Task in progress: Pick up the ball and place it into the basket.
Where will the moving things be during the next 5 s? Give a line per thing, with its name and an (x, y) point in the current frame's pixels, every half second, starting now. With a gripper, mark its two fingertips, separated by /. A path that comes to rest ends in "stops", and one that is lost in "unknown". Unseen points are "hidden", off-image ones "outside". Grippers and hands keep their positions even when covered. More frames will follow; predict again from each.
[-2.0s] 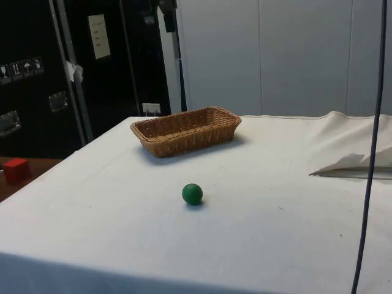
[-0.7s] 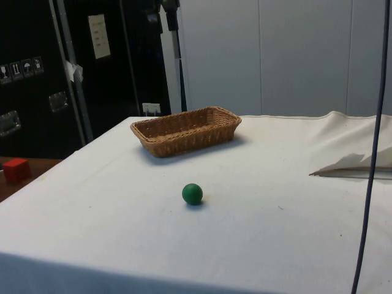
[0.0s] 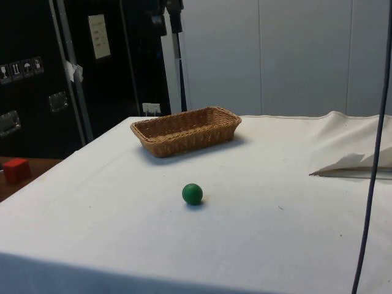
black robot gripper: (160, 34)/(177, 31) (171, 42)/(186, 39) (177, 64)/(191, 60) (181, 84)/(195, 77) (184, 104)/(198, 94) (188, 124)/(201, 111) (189, 146)/(203, 130) (190, 168)/(205, 149) (187, 180)/(202, 161) (183, 193)/(199, 172) (182, 201)/(199, 179)

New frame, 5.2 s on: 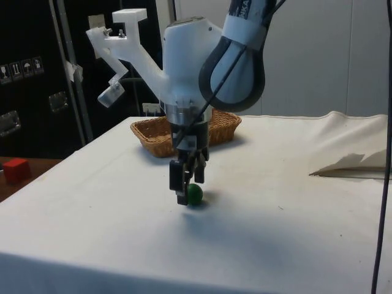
green ball: (192, 194) (192, 194) (190, 184) (187, 174) (179, 151) (171, 128) (160, 103) (145, 77) (132, 66) (131, 72) (138, 85)
black robot gripper: (183, 203)/(199, 181) (184, 203)/(198, 184) (182, 194)/(195, 177) (180, 184)/(192, 169) (172, 160)/(184, 147) (163, 137)/(176, 124) (151, 111)/(166, 99) (136, 84)/(151, 74) (124, 72)/(137, 64) (124, 78)/(136, 70) (130, 90)/(142, 82)

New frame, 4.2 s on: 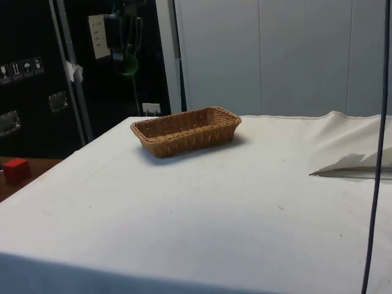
green ball: (127, 65) (134, 77) (140, 89) (146, 98) (151, 105) (160, 114) (168, 122) (172, 129) (184, 133) (204, 131) (203, 132)
black robot gripper: (119, 70)/(132, 63) (126, 83)/(138, 75) (133, 95)/(145, 87) (139, 104)/(150, 96) (145, 110)/(156, 102) (154, 119)/(164, 111) (162, 127)/(171, 119) (162, 132)/(173, 122) (161, 133)/(174, 121) (160, 124)/(173, 112) (162, 108)/(174, 96)

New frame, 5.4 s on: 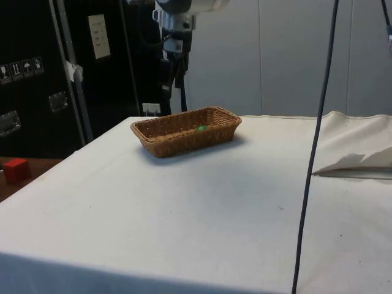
black robot gripper: (166, 97)/(179, 86) (176, 86)/(187, 78) (185, 75)/(195, 70) (197, 67)/(206, 64) (206, 59)/(214, 58) (216, 45)/(222, 47) (217, 42)/(224, 42) (218, 39)/(227, 38) (219, 37)/(229, 33) (219, 33)/(231, 28) (219, 29)/(233, 24)

